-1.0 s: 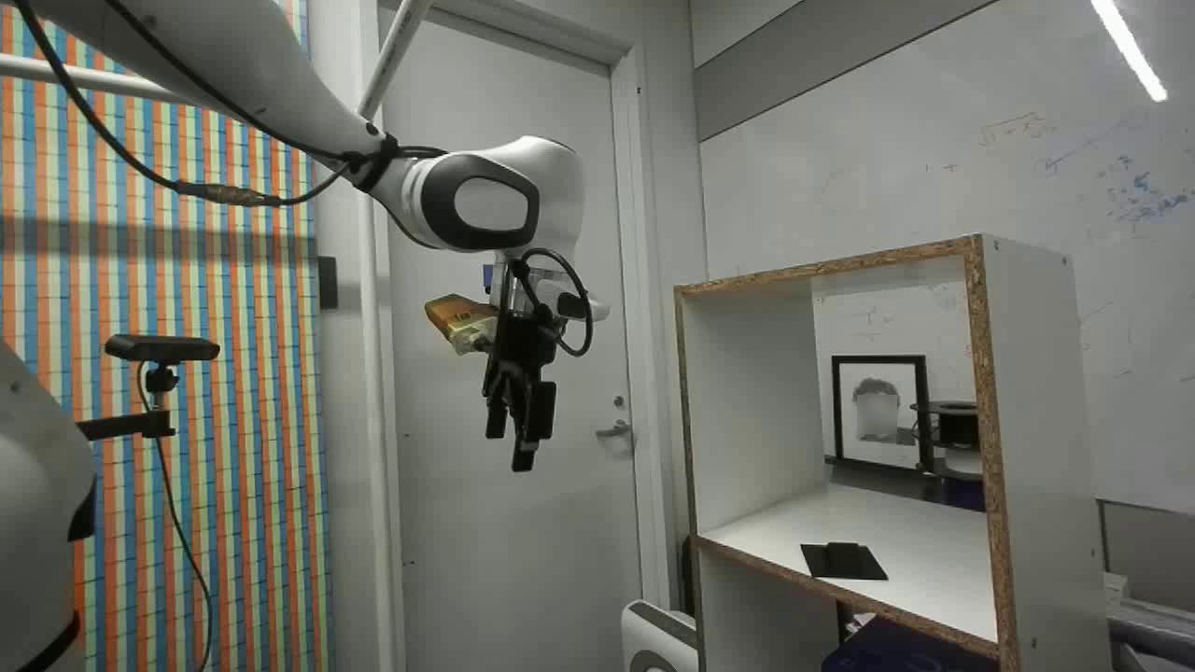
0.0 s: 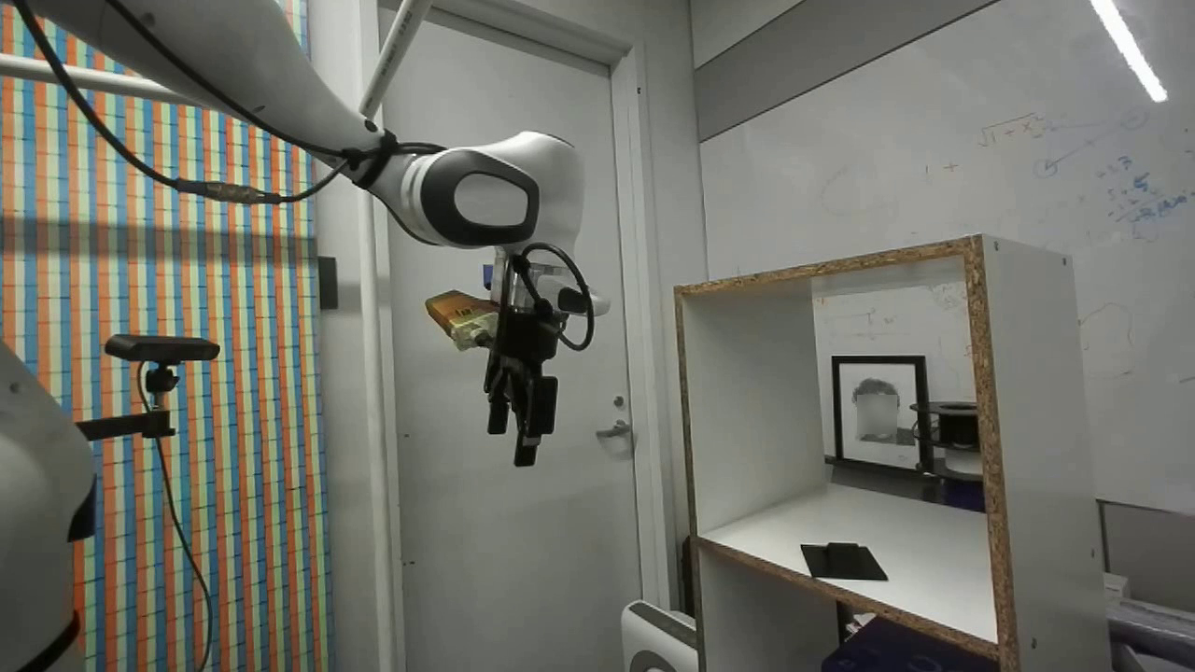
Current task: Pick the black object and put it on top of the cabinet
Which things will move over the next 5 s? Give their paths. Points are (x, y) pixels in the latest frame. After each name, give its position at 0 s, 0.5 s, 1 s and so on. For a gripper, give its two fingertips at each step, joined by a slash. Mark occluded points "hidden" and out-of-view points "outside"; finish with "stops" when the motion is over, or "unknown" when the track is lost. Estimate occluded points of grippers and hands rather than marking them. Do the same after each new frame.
flat black plastic piece: (844, 560) (844, 560) (844, 560) (844, 560) (844, 560) (845, 558) (847, 554) (850, 550) (822, 550) (747, 557) (687, 519)
gripper: (526, 464)/(499, 436) (525, 465)/(499, 436) (544, 482)/(505, 457) (644, 518)/(570, 493) (806, 551)/(706, 528) (875, 589)/(777, 561) (910, 587)/(817, 557) (887, 569)/(841, 553) (849, 557)/(821, 547) (747, 566)/(727, 554) (666, 545)/(653, 532)

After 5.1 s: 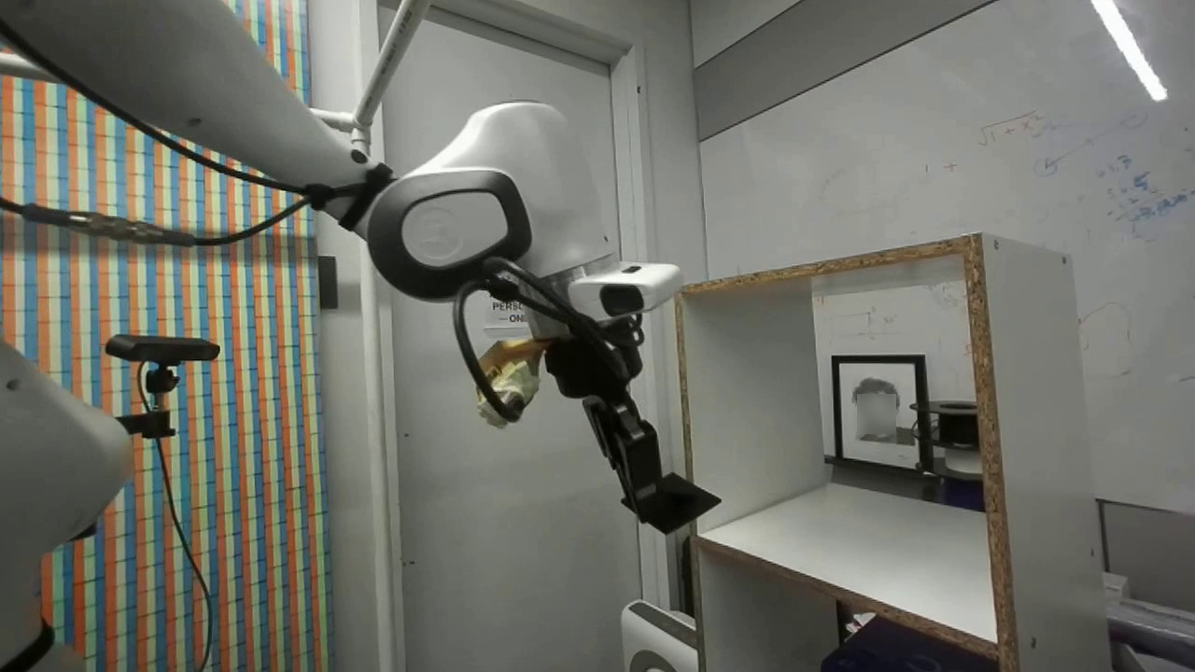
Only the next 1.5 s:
flat black plastic piece: (672, 502) (656, 312) (752, 198) (849, 209)
gripper: (652, 516)/(641, 504) (626, 328)/(620, 323) (728, 182)/(718, 182) (849, 242)/(835, 237)

